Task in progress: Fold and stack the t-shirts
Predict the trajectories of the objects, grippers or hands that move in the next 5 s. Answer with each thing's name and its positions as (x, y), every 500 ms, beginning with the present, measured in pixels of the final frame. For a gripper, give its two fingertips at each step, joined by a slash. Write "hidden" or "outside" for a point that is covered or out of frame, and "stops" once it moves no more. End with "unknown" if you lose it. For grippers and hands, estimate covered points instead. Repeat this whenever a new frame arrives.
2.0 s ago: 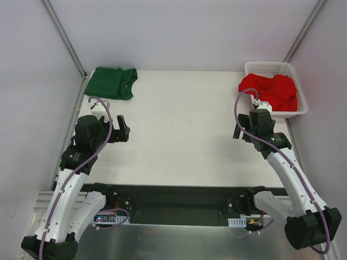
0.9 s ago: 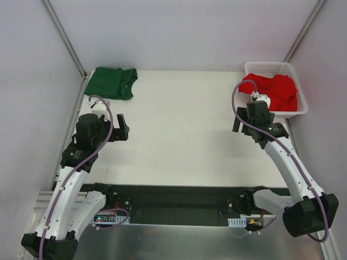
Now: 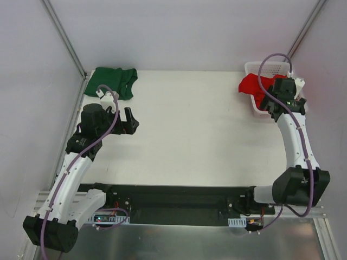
red t-shirt: (263, 89) (263, 89) (263, 89) (263, 89) (263, 89) (261, 91) (232, 107) (180, 148) (188, 161) (191, 163) (191, 163)
robot's left gripper: (120, 120)/(138, 122) (121, 121)/(139, 122) (122, 122)/(139, 122) (122, 122)/(139, 122) (121, 122)/(139, 123) (122, 123)/(140, 123) (124, 125)/(141, 125) (124, 127)/(140, 126) (126, 129)/(142, 128) (138, 135)/(151, 139) (159, 167)/(174, 178)
robot's right gripper: (268, 107)/(288, 116) (252, 91)/(268, 98) (260, 95)/(275, 103) (259, 101)/(269, 106) (264, 105)/(264, 105) (275, 81)/(275, 81) (222, 90)/(222, 90) (201, 115)/(201, 115) (208, 128)/(218, 125) (207, 128)/(226, 123) (216, 121)/(236, 120)

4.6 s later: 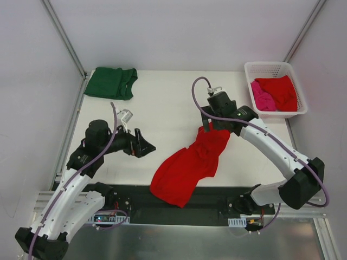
robot's left gripper: (143, 141)/(155, 146) (163, 174)/(178, 187) (170, 191)/(184, 209) (171, 194)/(184, 211) (173, 195)/(183, 208) (180, 200)/(181, 201) (173, 180)/(174, 181) (168, 176)/(169, 177) (167, 177)/(168, 177) stops
robot's right gripper: (209, 126)/(228, 122) (217, 122)/(237, 121) (222, 126)/(241, 127) (220, 129)/(239, 129) (220, 129)/(239, 129) (220, 129)/(239, 129) (220, 131)/(239, 132) (210, 138)/(227, 139) (209, 144)/(226, 147) (204, 148)/(219, 153) (201, 144)/(211, 148)

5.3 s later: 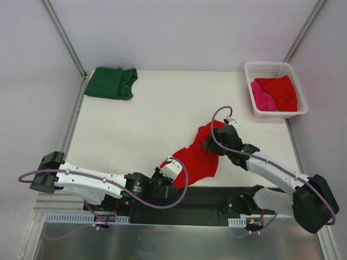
red t-shirt: (193, 160) (193, 160) (193, 160) (192, 157) (187, 151) (184, 148) (182, 147) (186, 151) (191, 155) stops
robot's left gripper: (165, 177)/(166, 178) (164, 177)/(165, 178) (163, 177)/(164, 178) (154, 164)/(154, 165) (125, 146)/(126, 146) (104, 139)/(104, 139) (89, 131)/(89, 131) (100, 135)/(101, 135) (108, 139)/(125, 142) (153, 164)/(168, 175) (168, 177)/(180, 191)
robot's right gripper: (203, 144)/(210, 147) (205, 144)/(209, 146) (207, 145)/(207, 145) (227, 126)/(227, 126) (256, 126)/(256, 126) (276, 127)/(276, 127) (282, 129)/(282, 129) (271, 132)/(271, 132) (268, 134)/(268, 134) (264, 134)/(264, 134) (258, 134)/(258, 134)

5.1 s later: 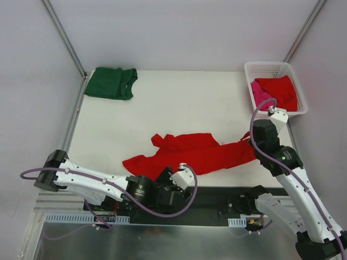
robot's left gripper: (169, 179)/(180, 193) (170, 179)/(179, 193) (166, 173)/(175, 185) (169, 176)/(170, 178) (163, 171)/(174, 184) (169, 177)/(170, 178) (165, 162)/(166, 163) (154, 156)/(168, 170) (164, 167)/(174, 180) (166, 171)/(175, 183) (166, 171)/(174, 183)
robot's right gripper: (258, 134)/(258, 134) (254, 133)/(254, 133) (253, 134)/(253, 134) (252, 134)/(252, 134) (252, 135)/(252, 135) (251, 135)/(251, 135) (250, 135)/(250, 135) stops

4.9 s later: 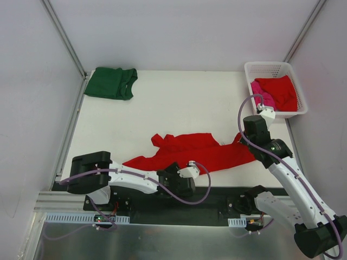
red t-shirt: (191, 156) (191, 156) (192, 156) (192, 158) (192, 158) (189, 155) (186, 153) (185, 152) (187, 150) stops
robot's left gripper: (166, 171)/(174, 183) (163, 166)/(173, 177) (168, 171)/(170, 173) (169, 166)/(169, 167) (158, 151)/(158, 151) (151, 144)/(152, 145) (147, 147)/(147, 148) (147, 149)/(148, 150) (151, 137)/(151, 137) (143, 120)/(158, 132) (151, 130)/(167, 142)
robot's right gripper: (247, 135)/(247, 135) (247, 135)/(247, 135) (247, 135)/(247, 135) (246, 135)/(246, 135) (245, 135)/(245, 135) (247, 135)/(247, 135) (261, 130)/(261, 130) (263, 130)/(263, 130) (259, 132)/(259, 132) (255, 134)/(255, 134) (255, 134)/(255, 134)

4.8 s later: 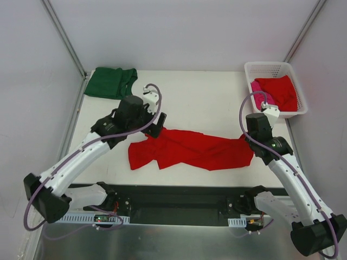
red t-shirt: (189, 149) (189, 149) (189, 149) (189, 149) (189, 150) (189, 150) (189, 150) (189, 149) (188, 147) (183, 143) (188, 147)
robot's left gripper: (145, 117)/(163, 128) (151, 157)/(167, 167) (155, 168)/(172, 173) (158, 168)/(174, 171) (155, 163)/(171, 166) (160, 162)/(174, 164) (163, 169)/(163, 169) (161, 158)/(161, 158) (140, 132)/(140, 132) (116, 128)/(117, 128) (106, 134)/(106, 134)
robot's right gripper: (255, 135)/(255, 135) (253, 134)/(253, 134) (251, 134)/(251, 134) (250, 134)/(250, 134) (250, 134)/(250, 134) (251, 134)/(251, 134) (251, 134)/(251, 134) (251, 134)/(251, 134) (256, 131)/(256, 131) (271, 125)/(271, 125) (283, 130)/(283, 130)

